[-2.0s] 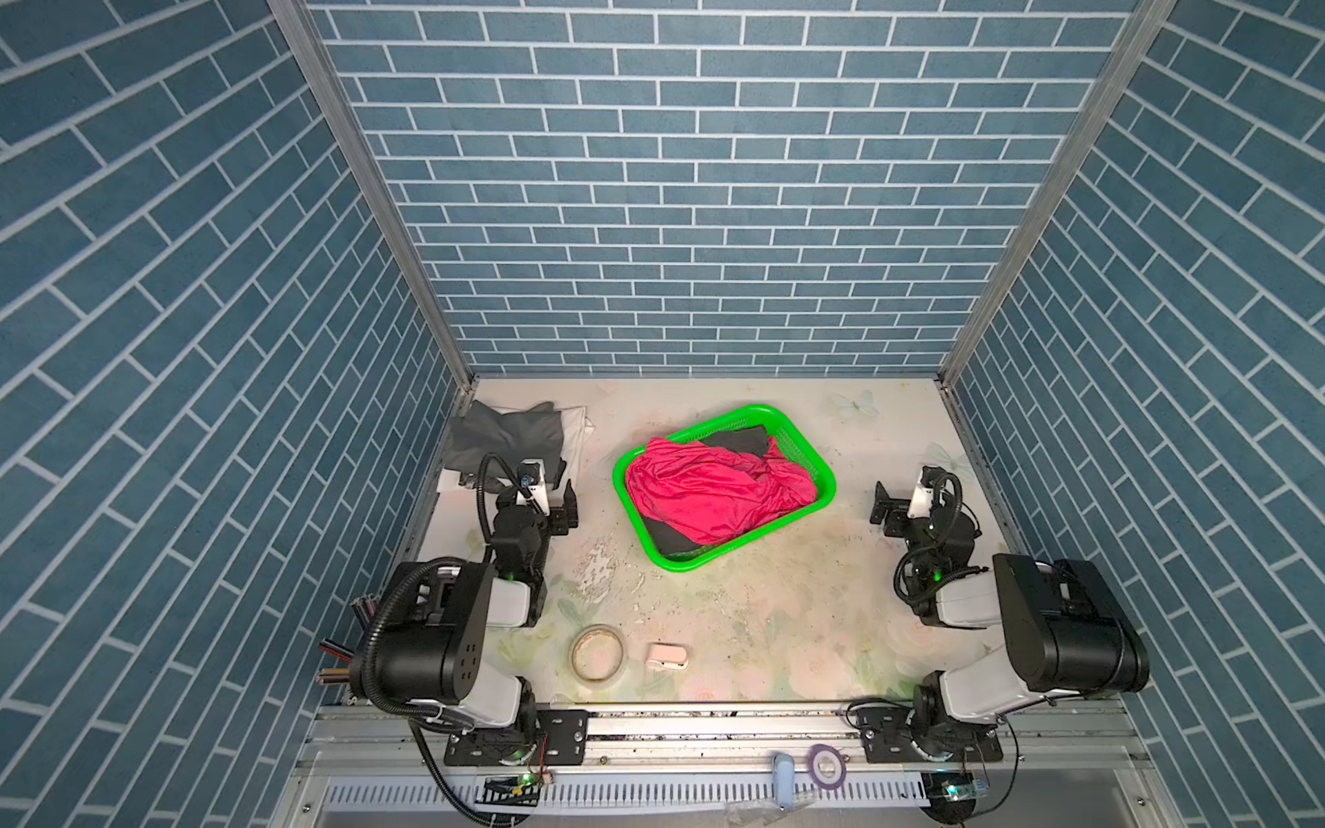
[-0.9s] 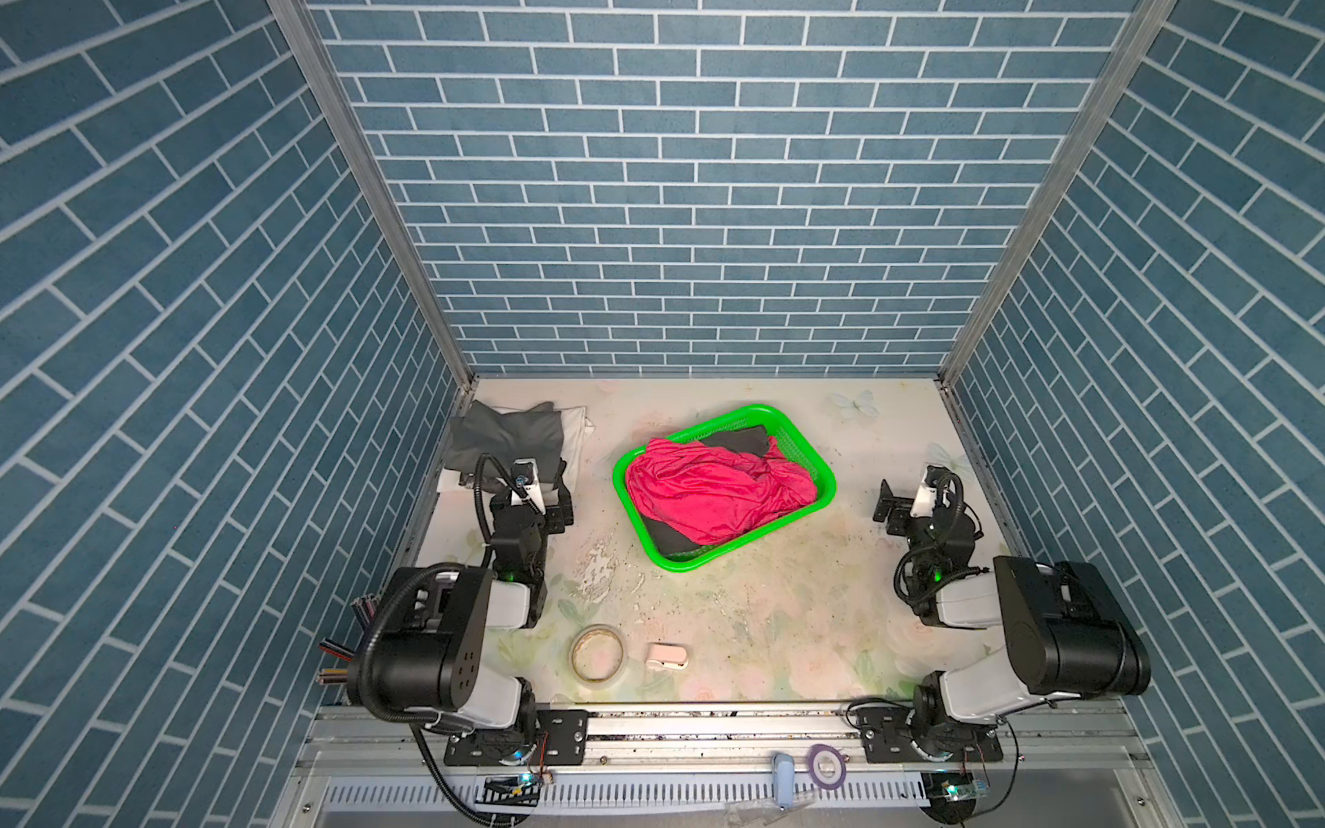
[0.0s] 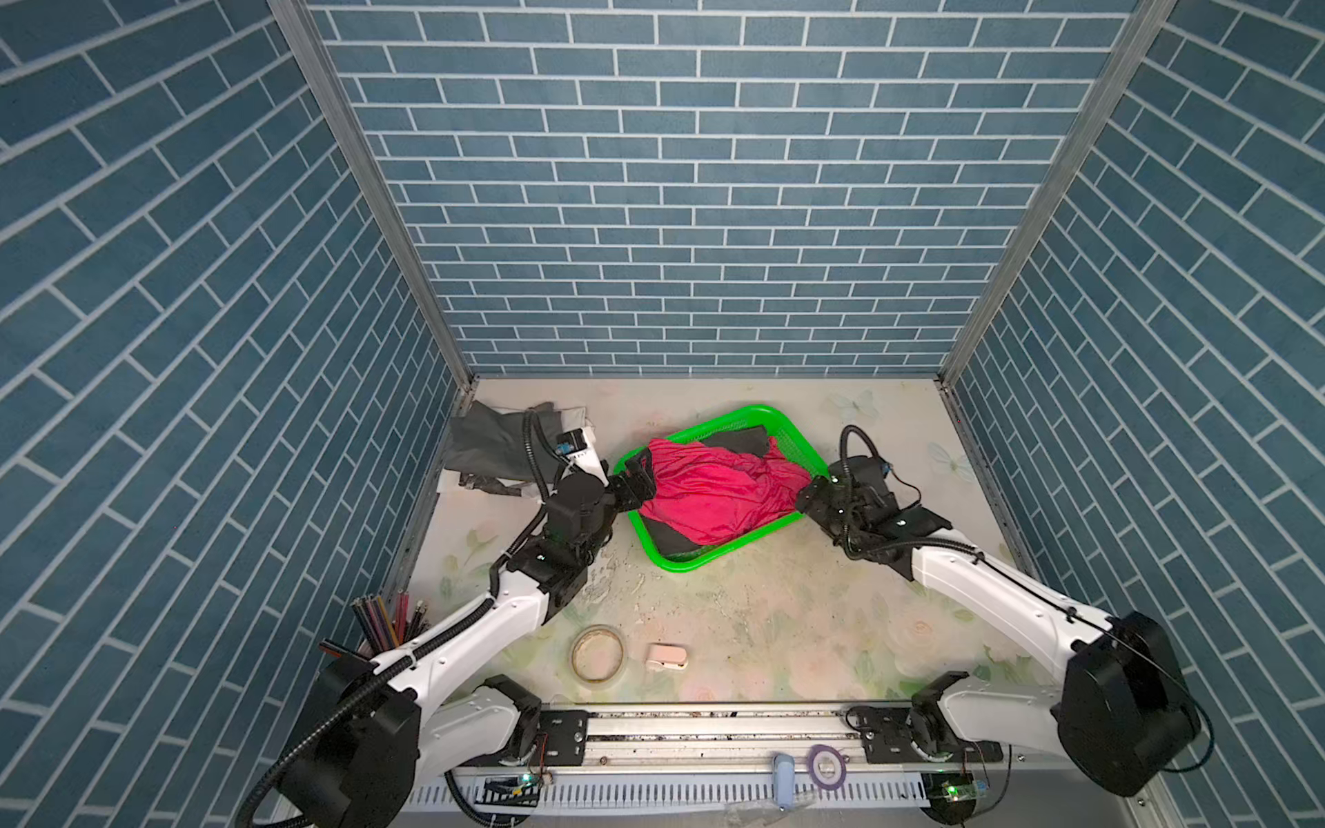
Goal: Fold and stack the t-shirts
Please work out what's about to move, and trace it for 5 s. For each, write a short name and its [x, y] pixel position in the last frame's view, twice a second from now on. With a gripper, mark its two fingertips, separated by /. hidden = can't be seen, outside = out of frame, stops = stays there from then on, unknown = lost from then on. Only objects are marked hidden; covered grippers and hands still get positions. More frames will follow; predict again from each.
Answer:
green plastic basket: [725, 486] [725, 486] [805, 474] [806, 474] [815, 472] [869, 458] [921, 451] [944, 449] stops
red t-shirt: [716, 489] [712, 489] [797, 482] [798, 484] [810, 481] [872, 460] [925, 447] [941, 445] [936, 447] [924, 435] [787, 359]
dark grey t-shirt: [712, 491] [712, 491] [799, 478] [799, 478] [808, 477] [861, 464] [909, 457] [929, 455] stops
robot's left gripper: [608, 459]/[647, 449] [621, 479]/[659, 470] [636, 486]/[675, 482] [641, 484]/[678, 479] [642, 498]/[678, 492] [655, 498]/[689, 493] [693, 481]/[728, 478] [729, 458]/[770, 462] [809, 467]/[853, 486] [794, 461]/[839, 480] [680, 390]/[728, 396]
robot's right gripper: [803, 491]/[834, 520] [782, 512]/[788, 519] [855, 462]/[883, 473] [754, 417]/[799, 426] [738, 447]/[767, 452] [799, 466]/[803, 465] [877, 450]/[881, 449] [892, 425]/[946, 433] [943, 474]/[969, 492] [991, 410]/[992, 411] [836, 292]/[837, 291]

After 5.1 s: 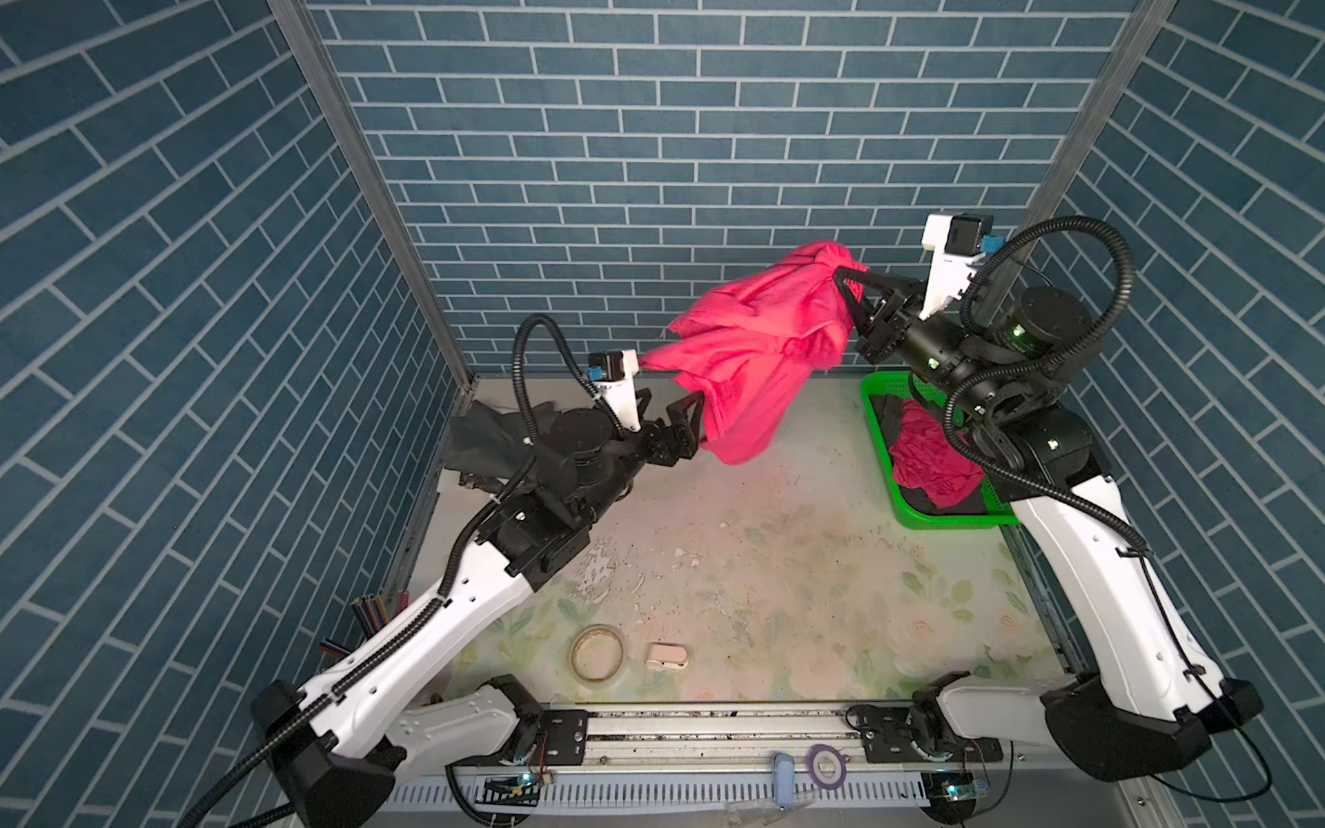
red t-shirt: [760, 344] [704, 443] [695, 472] [691, 472] [695, 473] [730, 481] [766, 489] [758, 480] [745, 478] stops
robot's left gripper: [656, 391]/[704, 395] [601, 402]/[648, 398] [621, 457]/[662, 450] [600, 488]/[636, 475] [631, 502]/[663, 487] [688, 500]/[718, 484] [687, 508]/[718, 493] [679, 461]/[711, 449] [643, 427]/[678, 413] [659, 514]/[687, 493] [681, 523]/[707, 499]
robot's right gripper: [836, 274]/[837, 273] [765, 405]/[799, 417] [730, 480]/[770, 481] [702, 489]/[731, 484] [736, 467]/[737, 466] [851, 465]/[852, 465] [833, 526]/[843, 528] [805, 519]/[844, 524] [754, 462]/[788, 468] [747, 472]/[773, 478] [760, 479]/[760, 479]

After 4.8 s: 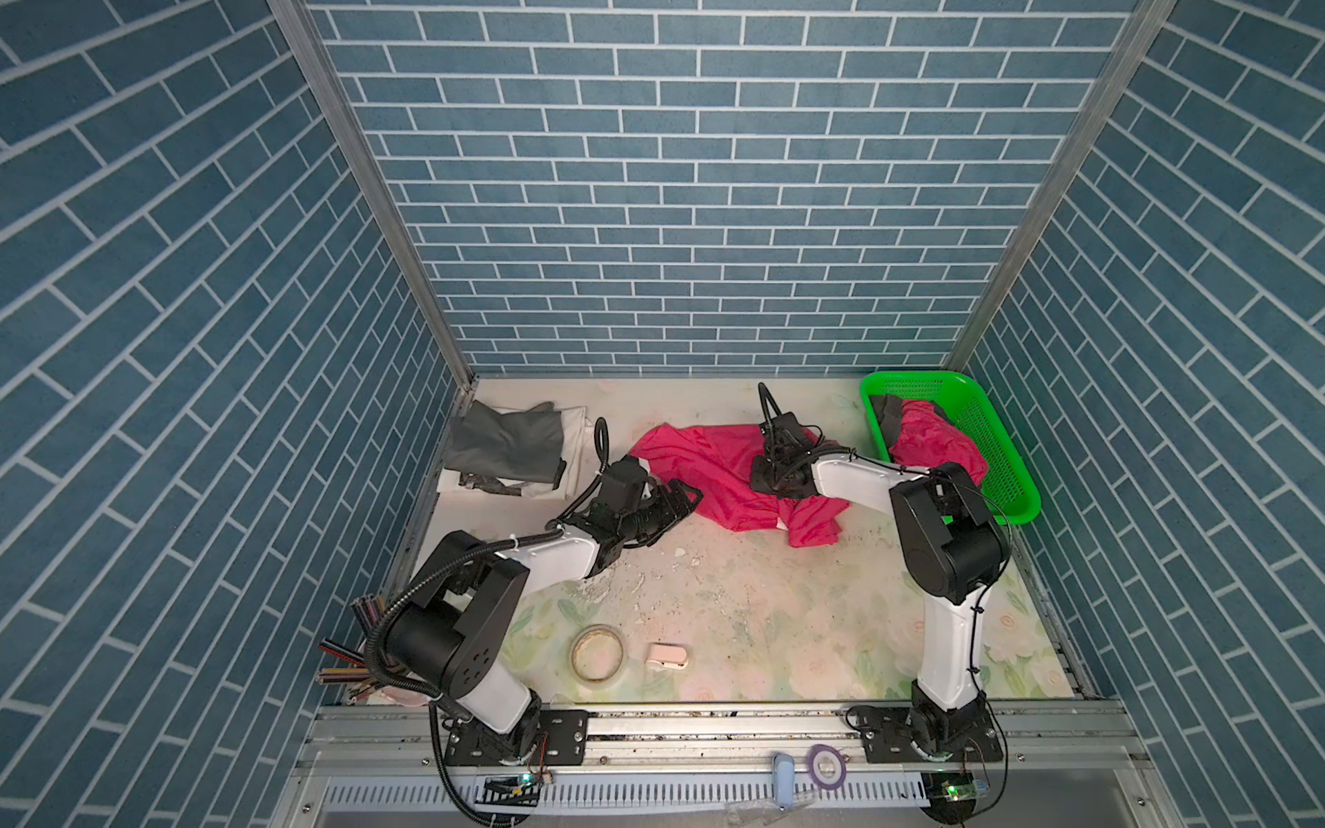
red t-shirt: [745, 478] [745, 478] [747, 478] [761, 468] [730, 442] [716, 454] stops
robot's left gripper: [675, 516]/[701, 494] [692, 528]/[717, 503] [714, 517]/[729, 502] [708, 503]/[709, 503] [611, 424]/[612, 424] [595, 401]/[595, 401] [596, 380]/[614, 371] [616, 425]/[651, 406] [645, 496]/[678, 479] [643, 528]/[674, 508] [641, 549]/[673, 530]
robot's right gripper: [752, 478]/[766, 481] [759, 472]/[759, 472] [761, 455]/[762, 455] [785, 420]/[786, 420] [849, 356]/[849, 356] [822, 367]/[822, 367] [818, 379]/[850, 390] [838, 506]/[869, 520] [828, 496]/[850, 516] [828, 505]/[829, 507] [859, 475]/[859, 475]

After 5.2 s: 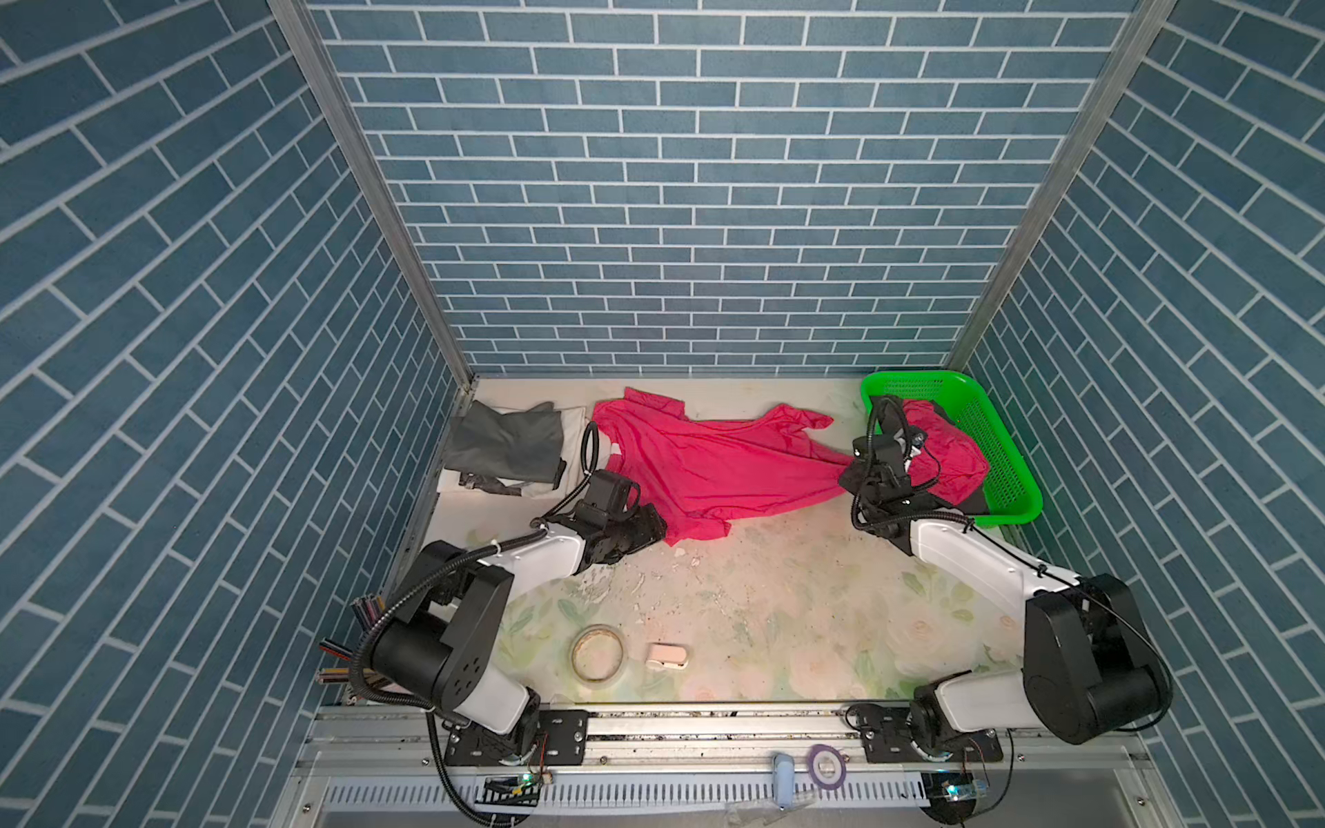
robot's left gripper: [636, 541]/[667, 525] [637, 523]/[637, 523] [583, 482]/[583, 482] [558, 498]/[592, 477] [619, 493]/[651, 473] [633, 481]/[661, 460] [639, 434]/[671, 418] [588, 480]/[624, 463] [583, 504]/[613, 483] [576, 505]/[603, 482] [574, 509]/[600, 485]
robot's right gripper: [868, 468]/[868, 469] [865, 467]/[865, 467] [846, 512]/[849, 513] [818, 488]/[857, 501] [802, 463]/[831, 470] [814, 448]/[815, 448] [800, 432]/[829, 441] [707, 510]/[744, 514] [655, 519]/[689, 524] [645, 515]/[675, 513] [630, 509]/[652, 503]

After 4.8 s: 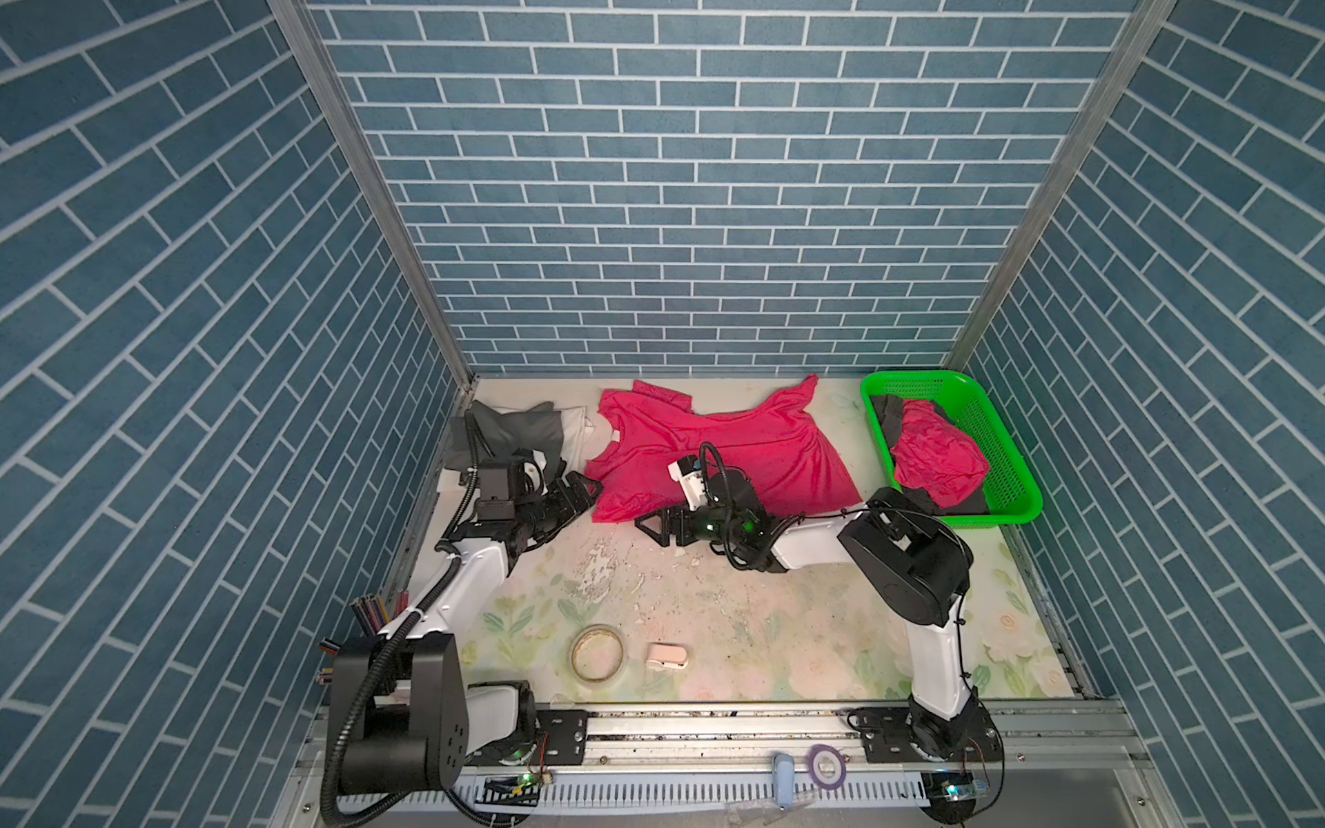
robot's left gripper: [575, 508]/[601, 485] [574, 510]/[601, 486] [576, 511]/[602, 488] [576, 512]/[602, 489] [577, 511]/[602, 487] [599, 512]/[625, 490] [614, 540]/[641, 516] [629, 582]/[652, 559] [648, 566]/[648, 566] [649, 548]/[655, 544] [611, 529]/[641, 513]
robot's right gripper: [636, 521]/[659, 515] [636, 500]/[662, 496] [650, 515]/[675, 508] [658, 506]/[660, 506] [652, 510]/[652, 510] [685, 522]/[714, 523] [721, 540]/[757, 539] [729, 533]/[767, 532] [741, 519]/[779, 521] stops

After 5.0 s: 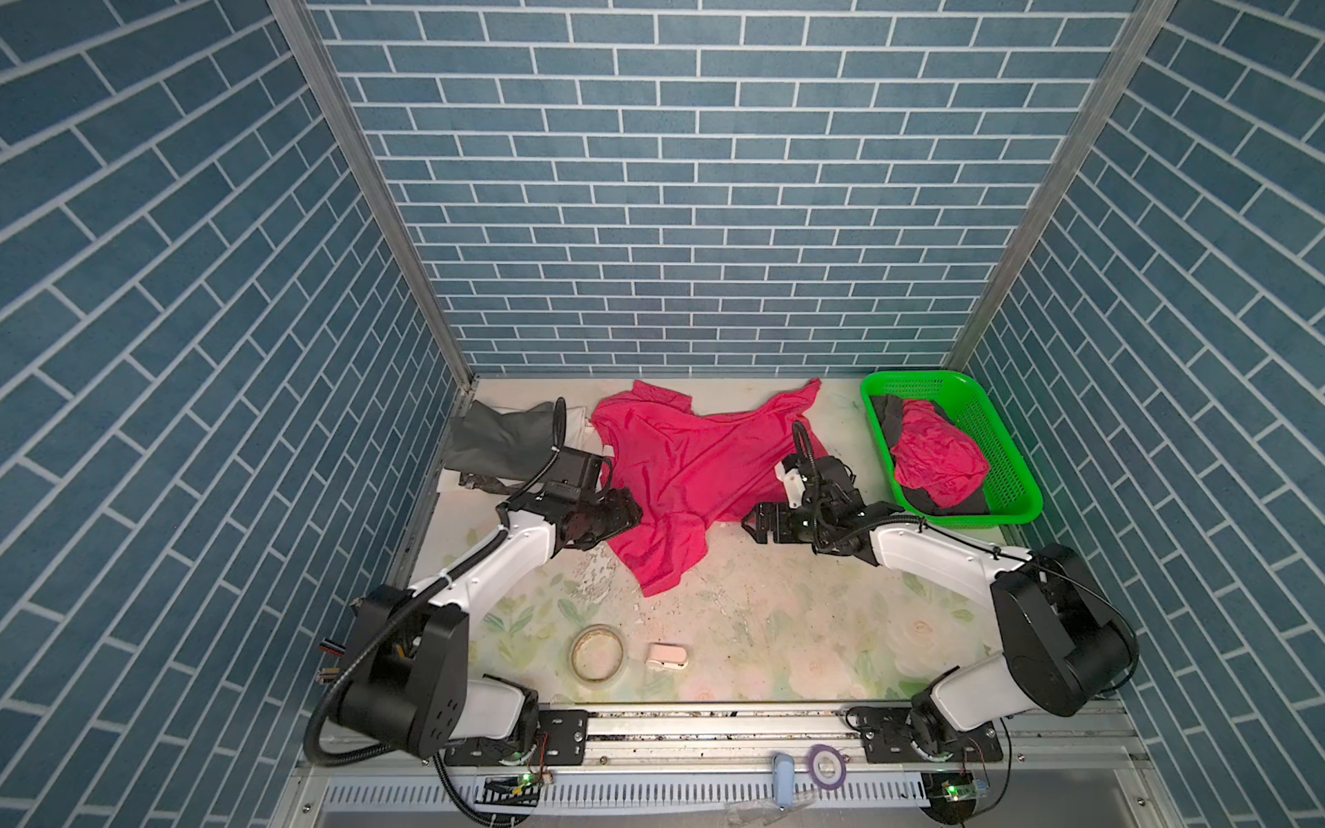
robot's left gripper: [611, 529]/[641, 513] [642, 525]/[671, 505] [629, 477]/[657, 457] [610, 458]/[648, 445] [574, 526]/[609, 507] [595, 505]/[618, 490] [593, 500]/[611, 489] [605, 493]/[609, 490] [609, 497]/[609, 497] [611, 513]/[611, 512] [608, 508]/[608, 508]
robot's right gripper: [744, 521]/[782, 523] [732, 500]/[767, 507] [742, 465]/[774, 476] [749, 474]/[783, 484] [758, 503]/[793, 512] [763, 508]/[799, 516] [770, 501]/[805, 510] [773, 499]/[809, 509] [795, 492]/[832, 507] [837, 517]/[873, 546] [831, 493]/[852, 518]

